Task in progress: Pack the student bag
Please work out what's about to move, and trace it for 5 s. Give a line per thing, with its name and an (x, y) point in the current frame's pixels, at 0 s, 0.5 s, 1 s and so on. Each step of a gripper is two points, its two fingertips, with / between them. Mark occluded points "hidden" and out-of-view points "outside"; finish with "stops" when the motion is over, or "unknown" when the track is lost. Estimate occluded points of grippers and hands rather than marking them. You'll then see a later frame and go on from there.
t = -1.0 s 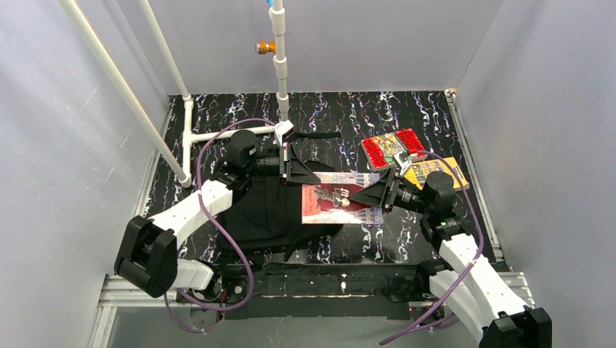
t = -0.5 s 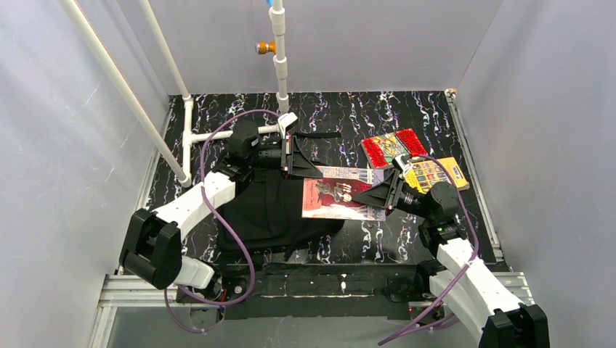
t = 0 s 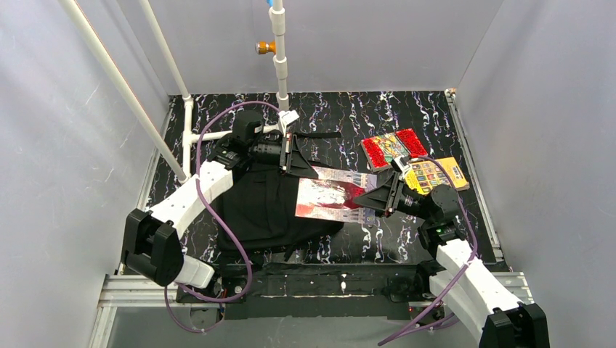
pink and maroon illustrated book: (336, 195) (351, 181) (404, 178) (410, 189) (401, 190) (391, 191) (362, 194) (333, 204) (301, 207) stops
robot's left gripper: (318, 176)/(318, 176) (311, 177)/(317, 176) (315, 203)/(332, 208) (324, 193)/(340, 200) (325, 194)/(342, 203) (334, 200)/(334, 200) (317, 180)/(317, 180) (321, 180)/(321, 180) (320, 180)/(320, 180) (319, 181)/(319, 181) (322, 186)/(322, 186)
robot's right gripper: (354, 198)/(351, 203) (356, 195)/(356, 196) (410, 189)/(411, 189) (412, 196)/(413, 196) (404, 197)/(405, 198) (395, 198)/(396, 199) (366, 199)/(366, 200) (333, 209)/(334, 209) (301, 198)/(313, 204) (319, 202)/(337, 206) (309, 206)/(323, 209)

